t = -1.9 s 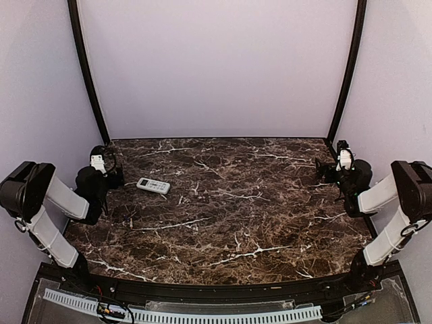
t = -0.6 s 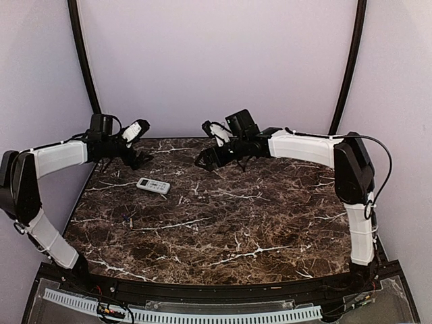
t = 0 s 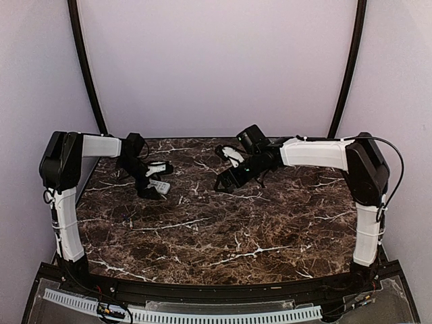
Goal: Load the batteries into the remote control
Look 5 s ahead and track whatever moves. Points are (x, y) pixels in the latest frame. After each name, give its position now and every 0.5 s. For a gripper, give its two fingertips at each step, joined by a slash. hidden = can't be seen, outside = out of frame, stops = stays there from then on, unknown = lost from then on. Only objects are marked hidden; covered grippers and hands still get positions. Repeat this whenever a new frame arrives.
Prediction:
white remote control: (153, 186) (152, 186) (153, 183) (177, 144) (191, 138) (193, 140) (194, 143) (200, 147) (209, 154) (209, 160) (209, 166)
robot's left gripper: (159, 181)/(158, 199) (159, 181)/(159, 195) (160, 182)/(160, 192) (185, 122)/(189, 139) (200, 130)/(205, 147) (201, 130)/(205, 147) (201, 133)/(206, 151) (198, 135)/(204, 169) (192, 145)/(193, 165) (192, 153)/(193, 161) (195, 160)/(196, 168)
robot's right gripper: (215, 189)/(232, 178) (216, 190)/(232, 178) (220, 178)/(238, 168) (220, 117)/(233, 116) (209, 128)/(219, 126) (207, 141)/(213, 140) (209, 143)/(213, 142) (218, 146)/(220, 143) (235, 151)/(234, 145) (236, 148)/(236, 136) (221, 156)/(226, 136)

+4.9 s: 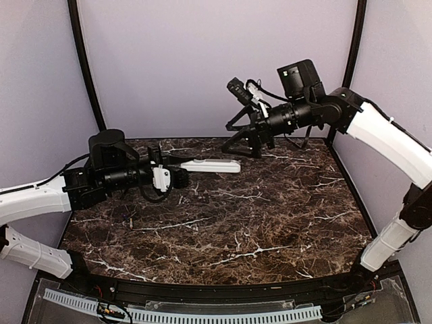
white remote control: (209, 166) (208, 166) (207, 165) (207, 169) (207, 174) (207, 177) (207, 178) (215, 184) (224, 207) (227, 229) (225, 233)
robot's left gripper: (195, 159)/(195, 167) (196, 156)/(196, 164) (196, 157)/(196, 165) (195, 160)/(196, 168) (195, 166)/(195, 174) (195, 168)/(195, 176) (195, 169)/(195, 176) (193, 158)/(193, 190) (170, 157)/(176, 196) (165, 162)/(173, 198) (165, 163)/(173, 199)
robot's right gripper: (222, 150)/(227, 129) (214, 183)/(216, 164) (211, 185)/(212, 175) (213, 189)/(214, 173) (212, 184)/(214, 162) (209, 187)/(210, 174) (210, 190)/(210, 179) (211, 192)/(213, 180) (232, 222)/(232, 208) (231, 242)/(229, 229) (227, 242)/(227, 229)

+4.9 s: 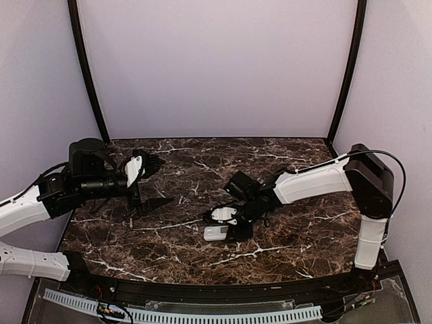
white remote control: (225, 233) (226, 234) (226, 234) (226, 234) (226, 234) (227, 234) (228, 235) (231, 239) stops
robot's left gripper: (165, 163)/(173, 199) (166, 170)/(174, 205) (179, 197)/(182, 222) (192, 223)/(191, 246) (200, 226)/(200, 250) (207, 230)/(210, 252) (210, 234)/(213, 246) (213, 242)/(217, 254) stops
robot's right gripper: (227, 241)/(227, 229) (227, 242)/(228, 226) (219, 202)/(228, 187) (241, 219)/(250, 217) (248, 227)/(259, 226) (247, 223)/(258, 222) (247, 223)/(258, 221) (246, 219)/(253, 218) (242, 231)/(248, 230) (241, 232)/(245, 231) (240, 235)/(245, 234)

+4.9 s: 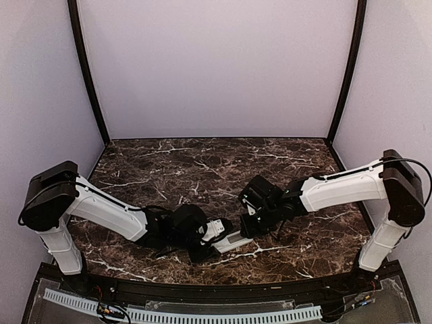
robot's right gripper: (241, 234)/(245, 233) (239, 235)/(244, 234) (236, 230)/(240, 230) (227, 235)/(231, 235) (229, 237)/(233, 237) (240, 225)/(246, 225) (244, 228)/(251, 227) (244, 235)/(251, 234) (242, 234)/(249, 233) (242, 235)/(248, 234) (240, 236)/(247, 234)

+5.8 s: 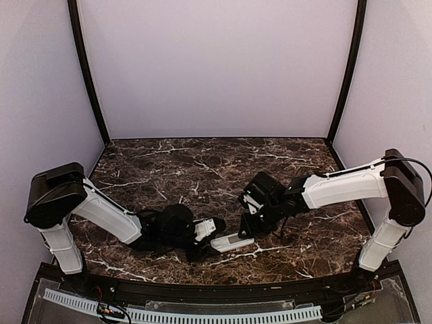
white remote control: (232, 242) (232, 241) (231, 241) (230, 242) (229, 240) (226, 237) (224, 232) (227, 206) (226, 203) stops
robot's left gripper: (215, 241)/(219, 254) (215, 242)/(219, 254) (214, 242)/(218, 254) (214, 242)/(217, 254) (213, 242)/(216, 255) (215, 243)/(219, 256) (206, 235)/(212, 248) (208, 207)/(215, 223) (204, 203)/(212, 220) stops
robot's right gripper: (238, 236)/(245, 235) (236, 233)/(243, 232) (236, 236)/(243, 235) (235, 236)/(242, 235) (233, 232)/(239, 231) (222, 230)/(227, 229) (238, 203)/(246, 202) (236, 197)/(248, 195) (233, 198)/(239, 196) (236, 200)/(241, 196) (238, 200)/(240, 198)

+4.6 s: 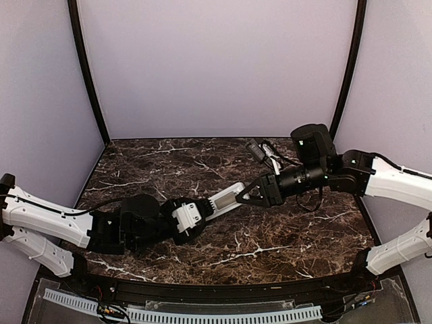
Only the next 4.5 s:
white remote control: (224, 202) (223, 202) (222, 204) (218, 203) (210, 192) (203, 181) (197, 158) (200, 159) (200, 159) (197, 155)
robot's left gripper: (202, 201)/(210, 218) (202, 202)/(210, 219) (210, 204)/(218, 232) (205, 203)/(209, 231) (208, 216)/(209, 226) (199, 191)/(202, 198) (194, 169)/(198, 175) (198, 172)/(202, 177) stops
robot's right gripper: (237, 199)/(241, 196) (238, 200)/(240, 198) (240, 202)/(241, 200) (239, 199)/(239, 195) (235, 200)/(235, 196) (264, 182)/(266, 157) (223, 193)/(225, 159) (211, 187)/(217, 146) (211, 181)/(215, 150) (207, 178)/(212, 147)

